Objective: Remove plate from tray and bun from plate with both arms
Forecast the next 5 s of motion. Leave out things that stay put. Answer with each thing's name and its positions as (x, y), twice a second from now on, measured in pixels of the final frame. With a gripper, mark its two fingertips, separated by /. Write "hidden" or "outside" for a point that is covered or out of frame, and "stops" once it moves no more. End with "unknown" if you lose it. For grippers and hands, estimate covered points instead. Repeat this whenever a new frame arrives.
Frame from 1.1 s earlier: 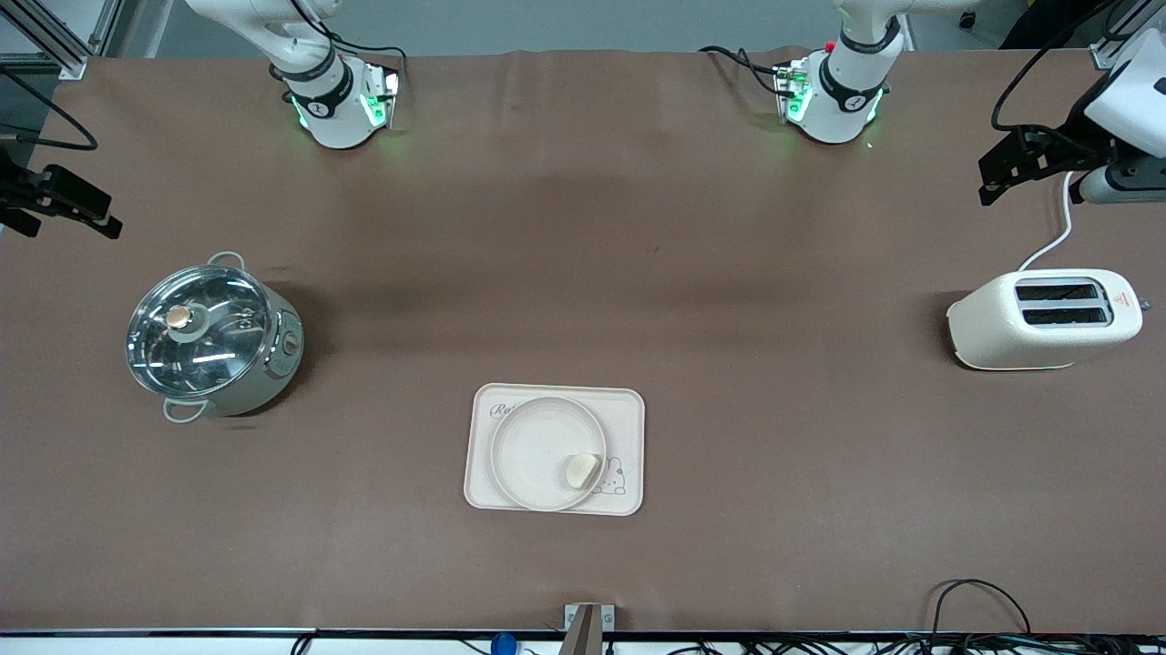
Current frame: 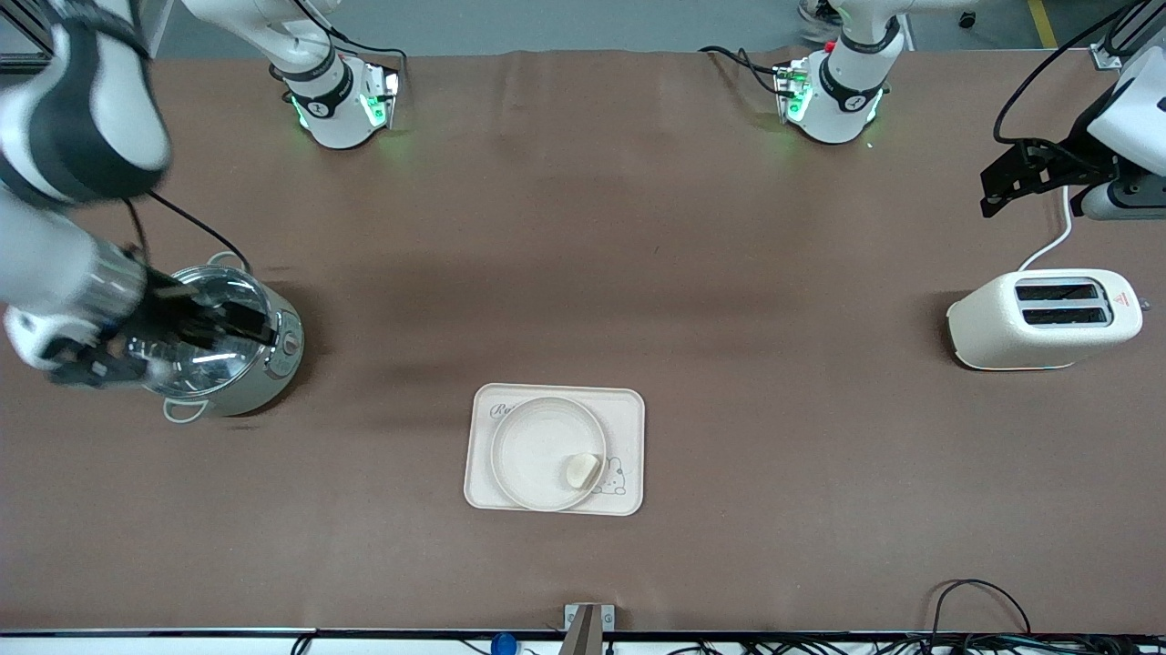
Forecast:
round cream plate: (548, 453) (548, 453) (548, 453) (548, 453) (549, 452) (551, 452) (563, 431) (574, 383) (568, 337) (557, 327) (557, 326)
small pale bun: (583, 471) (583, 471) (583, 471) (583, 471) (585, 466) (588, 460) (601, 438) (610, 389) (601, 342) (591, 332) (592, 329)
robot's left gripper: (987, 211)/(1070, 210) (995, 212)/(1077, 209) (994, 212)/(1077, 209) (994, 212)/(1076, 209) (993, 212)/(1075, 209) (992, 212)/(1074, 210) (986, 214)/(1068, 212) (983, 215)/(1065, 213) (969, 227)/(1047, 227) (880, 285)/(946, 279) (734, 347)/(787, 327)
robot's right gripper: (207, 338)/(264, 334) (384, 404)/(427, 409) (473, 412)/(513, 419) (486, 423)/(507, 427) (493, 431)/(504, 433) (498, 442)/(500, 442) (509, 426)/(511, 426) (532, 366)/(534, 367) (520, 327)/(521, 327) (511, 319)/(513, 319) (503, 321)/(530, 322)

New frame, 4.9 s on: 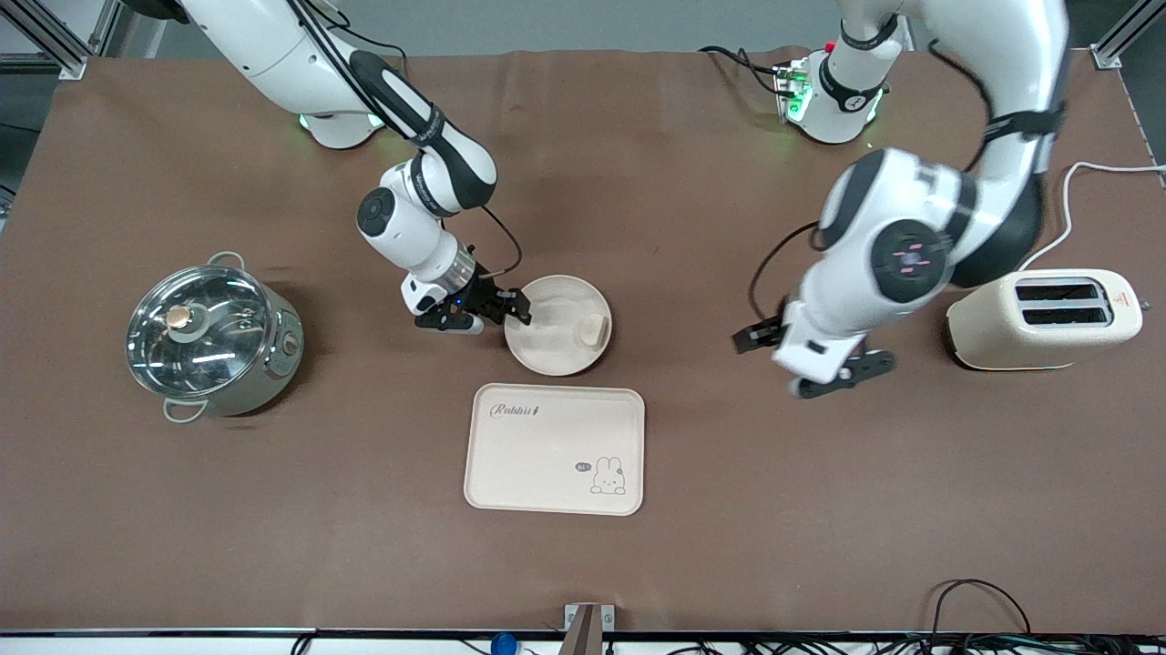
robot's left gripper: (747, 345)/(802, 326) (625, 336)/(674, 317) (586, 329)/(627, 318) (576, 329)/(613, 321) (575, 334)/(606, 327) (580, 334)/(596, 330) (581, 334)/(597, 330) (683, 358)/(702, 349) (817, 410)/(835, 400) (812, 427)/(844, 408) (833, 431)/(879, 403)
robot's right gripper: (503, 320)/(528, 321) (458, 343)/(500, 343) (258, 339)/(314, 337) (100, 283)/(168, 289) (32, 254)/(107, 261) (34, 253)/(109, 261) (48, 238)/(121, 246) (51, 237)/(124, 244) (70, 234)/(139, 239) (83, 233)/(152, 236) (82, 233)/(152, 236)

